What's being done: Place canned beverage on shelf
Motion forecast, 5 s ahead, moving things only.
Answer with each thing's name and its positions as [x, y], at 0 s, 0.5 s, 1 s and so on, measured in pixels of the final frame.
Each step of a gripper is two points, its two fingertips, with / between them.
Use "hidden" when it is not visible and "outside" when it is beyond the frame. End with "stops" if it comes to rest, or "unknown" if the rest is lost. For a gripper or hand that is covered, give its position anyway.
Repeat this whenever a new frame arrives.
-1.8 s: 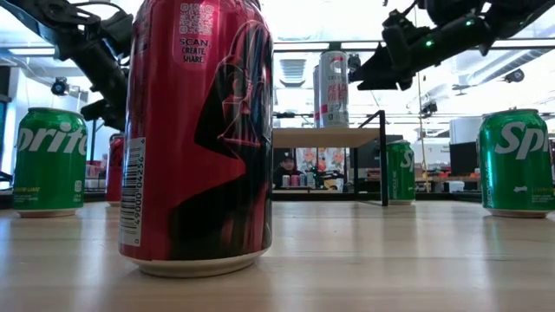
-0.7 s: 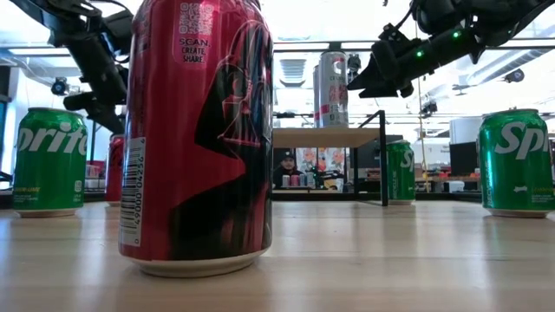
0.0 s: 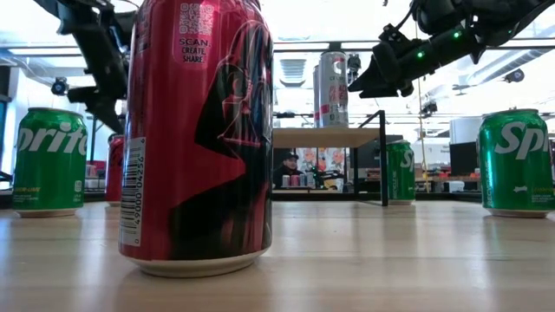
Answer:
blue Red Bull can: hidden hidden [129, 107] [130, 102] [132, 94] [131, 90] hidden hidden hidden hidden [252, 64]
robot's left gripper: [127, 130]/[154, 131] [129, 141]/[150, 144] [131, 107]/[147, 109] [134, 77]/[148, 76] [142, 69]/[154, 64] [144, 66]/[153, 60] [158, 33]/[166, 26] [176, 46]/[180, 36] [218, 33]/[227, 18] [241, 31]/[250, 15] [242, 30]/[251, 13]
robot's right gripper: [350, 88]/[360, 94] [349, 87]/[359, 92] [350, 90]/[361, 97] [352, 94]/[363, 102] [350, 90]/[361, 98] [351, 95]/[361, 105] [350, 93]/[359, 105] [355, 94]/[366, 109] [328, 52]/[335, 74] [299, 54]/[312, 72] [289, 48]/[304, 67]

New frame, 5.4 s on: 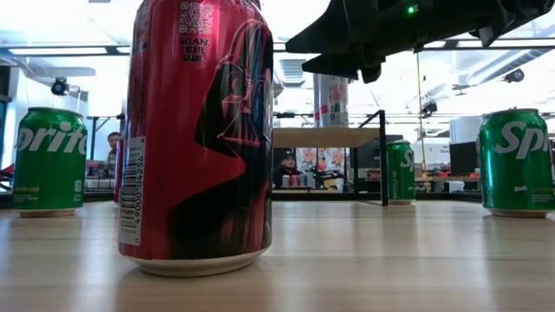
blue Red Bull can: [254, 63] [254, 63] [255, 63] [257, 67] [258, 71] [267, 73] [279, 75] [284, 75] [289, 75] [299, 66] [315, 45]
robot's left gripper: [244, 27]/[253, 11] [244, 28]/[253, 11] [244, 27]/[253, 11] [245, 28]/[254, 12] [243, 39]/[252, 24] [251, 37]/[262, 21] [272, 46]/[282, 28] [276, 43]/[287, 24] [276, 43]/[287, 21] [264, 28]/[274, 6] [243, 8]/outside
robot's right gripper: [289, 50]/[304, 68] [290, 49]/[304, 67] [290, 50]/[304, 67] [290, 52]/[304, 67] [291, 72]/[307, 84] [291, 74]/[305, 80] [281, 73]/[295, 76] [284, 79]/[293, 81] [284, 79]/[293, 82] [287, 74]/[294, 81] [326, 22]/[322, 41]

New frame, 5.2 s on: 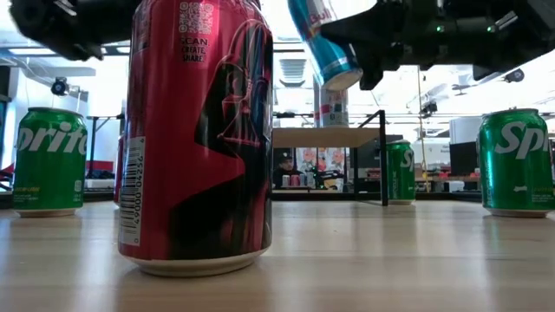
blue Red Bull can: [322, 36] [310, 36] [300, 50] [289, 64] [287, 84] [294, 103] stops
robot's left gripper: [254, 6]/outside [301, 13]/outside [303, 7]/outside [285, 35]/[290, 20] [284, 70]/[292, 62] [295, 92]/[303, 87] [292, 94]/[301, 89] [279, 81]/[291, 73] [253, 63]/[260, 51] [221, 53]/[224, 34] [215, 70]/[216, 55]
robot's right gripper: [321, 32]/[317, 50] [308, 27]/[303, 45] [310, 26]/[306, 44] [321, 63]/[332, 79] [348, 73]/[357, 86] [357, 84]/[366, 94] [359, 87]/[369, 98] [360, 81]/[371, 93] [363, 89]/[374, 99] [360, 86]/[369, 97] [360, 94]/[369, 103]

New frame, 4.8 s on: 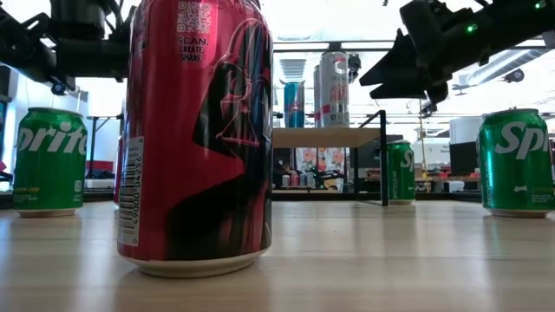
robot's left gripper: [213, 65]/[215, 49] [215, 69]/[217, 53] [218, 64]/[220, 50] [224, 13]/outside [216, 16]/outside [205, 61]/[208, 44] [190, 63]/[196, 46] [185, 66]/[189, 50] [175, 70]/[181, 55] [160, 69]/[163, 53] [166, 77]/[173, 65]
robot's right gripper: [361, 83]/[370, 95] [358, 93]/[361, 103] [362, 91]/[368, 100] [376, 46]/[386, 62] [411, 67]/[427, 80] [421, 70]/[434, 84] [422, 82]/[435, 94] [415, 78]/[429, 91] [414, 80]/[431, 93] [417, 80]/[435, 94] [429, 89]/[447, 99]

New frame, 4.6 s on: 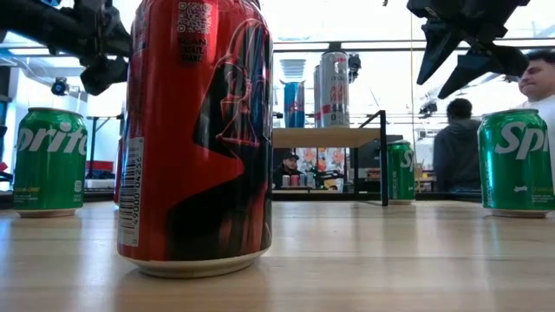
robot's left gripper: [161, 74]/[164, 58] [171, 76]/[176, 64] [198, 77]/[201, 56] [210, 77]/[208, 49] [213, 76]/[213, 48] [208, 81]/[201, 53] [220, 93]/[212, 72] [244, 112]/[233, 87] [256, 118]/[252, 102] [277, 78]/[279, 64] [283, 67]/[290, 56]
robot's right gripper: [421, 84]/[439, 96] [430, 89]/[448, 100] [411, 73]/[424, 87] [423, 84]/[437, 95] [424, 85]/[438, 96] [426, 86]/[439, 97] [431, 88]/[444, 99] stops

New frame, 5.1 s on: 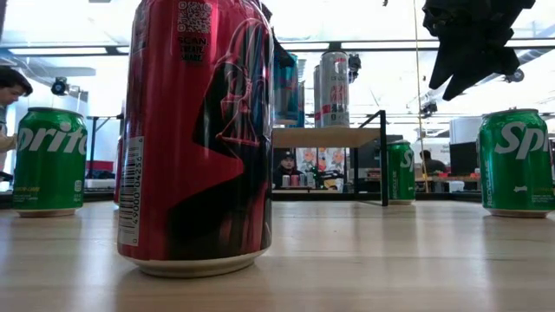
blue Red Bull can: [284, 88] [296, 100] [290, 102] stops
robot's left gripper: [288, 71]/[295, 61] [297, 84]/[305, 76] [292, 88]/[303, 77] [287, 83]/[299, 70] [279, 86]/[288, 74] [260, 84]/[268, 74] [245, 108]/[254, 96] [247, 88]/[253, 77] [244, 81]/[246, 76] [215, 58]/[215, 52] [209, 50]/[210, 44]
robot's right gripper: [434, 88]/[445, 98] [443, 97]/[454, 106] [434, 99]/[446, 109] [426, 89]/[438, 101] [427, 85]/[438, 98] [427, 84]/[438, 97] [427, 84]/[437, 96] [413, 66]/[423, 82] [416, 69]/[428, 85] [403, 79]/[415, 95] [396, 69]/[407, 85]

